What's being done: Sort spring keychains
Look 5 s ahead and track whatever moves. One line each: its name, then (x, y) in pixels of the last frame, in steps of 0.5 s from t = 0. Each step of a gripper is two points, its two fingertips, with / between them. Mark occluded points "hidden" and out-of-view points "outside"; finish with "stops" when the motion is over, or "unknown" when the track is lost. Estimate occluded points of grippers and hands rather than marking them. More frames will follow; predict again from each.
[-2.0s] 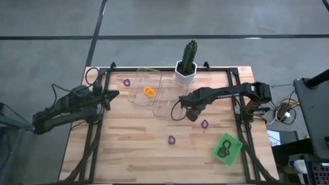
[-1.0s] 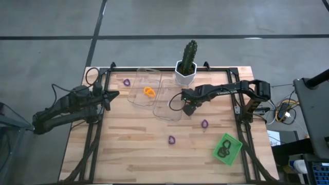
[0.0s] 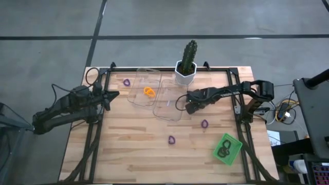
orange spring keychain: hidden hidden (169, 95) (154, 92) (137, 87) (131, 84) (132, 83) (133, 82) (135, 82) stops
robot's left gripper: (120, 92)/(121, 93) (120, 93)/(121, 93) (121, 91)/(122, 92) (122, 88)/(123, 89) (121, 82)/(121, 83) (126, 83)/(126, 84) (130, 85)/(130, 85) (132, 84)/(131, 84) (134, 84)/(134, 84) stops
robot's right gripper: (196, 109)/(199, 107) (197, 107)/(197, 107) (185, 99)/(185, 99) (154, 91)/(154, 91) (136, 85)/(137, 85) (134, 82)/(134, 82) (135, 83)/(135, 82) (136, 81)/(136, 81) stops

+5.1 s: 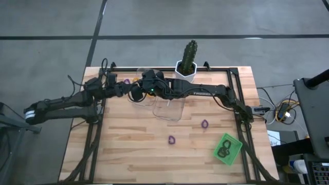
orange spring keychain: (136, 82) (137, 83) (138, 83) (140, 85) (143, 87) (146, 89) stops
robot's left gripper: (136, 83)/(136, 84) (137, 84)/(137, 84) (137, 83)/(137, 83) (142, 86)/(142, 86) (146, 86)/(146, 87) (146, 88)/(147, 88) stops
robot's right gripper: (138, 81)/(139, 81) (138, 84)/(138, 84) (142, 91)/(145, 88) (155, 104)/(159, 99) (156, 115)/(160, 109) (161, 120)/(164, 114) stops

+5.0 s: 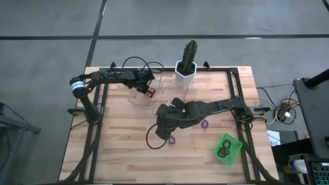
robot's left gripper: (146, 88)/(147, 89) (143, 86)/(147, 88) (123, 63)/(129, 66) (119, 71)/(124, 72) (122, 75)/(127, 76) (121, 79)/(126, 80) stops

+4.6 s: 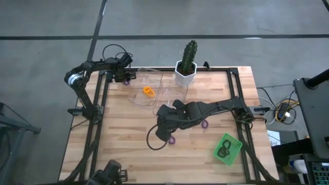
purple spring keychain: (126, 82) (125, 82) (123, 82) (120, 80) (118, 75) (118, 74) (124, 74) (143, 76) (161, 87) (173, 97) (174, 101)
robot's left gripper: (123, 81)/(128, 81) (121, 81)/(126, 80) (122, 81)/(123, 81) (118, 80)/(119, 80) (116, 72)/(116, 72) (114, 71)/(114, 71) (119, 72)/(119, 72) (139, 73)/(139, 73) (156, 83)/(156, 83) (169, 93)/(169, 93) (171, 99)/(171, 99)
robot's right gripper: (162, 122)/(164, 118) (162, 122)/(164, 118) (162, 122)/(164, 118) (162, 122)/(164, 118) (162, 122)/(164, 118) (162, 122)/(164, 118) (167, 119)/(169, 115) (175, 107)/(178, 103) (181, 105)/(183, 101) (182, 105)/(185, 97) (182, 106)/(185, 93)

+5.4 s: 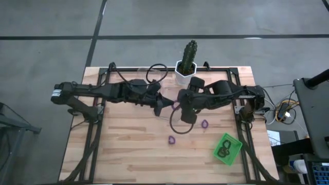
robot's left gripper: (173, 101)/(173, 101) (172, 104)/(172, 104) (172, 104)/(172, 104) (172, 104)/(172, 104) (172, 102)/(172, 102) (171, 100)/(172, 101) (171, 99)/(172, 101) (143, 86)/(145, 88) (128, 89)/(131, 90) (127, 95)/(129, 96) (127, 100)/(129, 101)
robot's right gripper: (180, 106)/(183, 94) (178, 107)/(181, 95) (175, 110)/(176, 101) (175, 106)/(175, 105) (176, 106)/(176, 105) (176, 106)/(176, 105) (177, 104)/(177, 103) (170, 104)/(170, 104) (171, 102)/(171, 102) (170, 103)/(171, 100) (187, 109)/(189, 105)

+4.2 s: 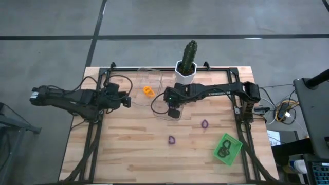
purple spring keychain: (205, 124) (205, 124) (205, 124) (205, 124) hidden hidden hidden hidden hidden hidden (173, 113)
robot's left gripper: (127, 91)/(129, 92) (127, 97)/(129, 98) (128, 100)/(130, 101) (130, 101)/(132, 102) (131, 101)/(133, 102) (134, 99)/(136, 100) stops
robot's right gripper: (170, 103)/(170, 102) (171, 103)/(172, 99) (196, 115)/(199, 111) (204, 121)/(207, 118) (205, 123)/(210, 120) (206, 124)/(211, 121) (206, 125)/(210, 122) (207, 123)/(207, 123) (202, 123)/(202, 123) (182, 118)/(182, 118) (169, 117)/(169, 117)

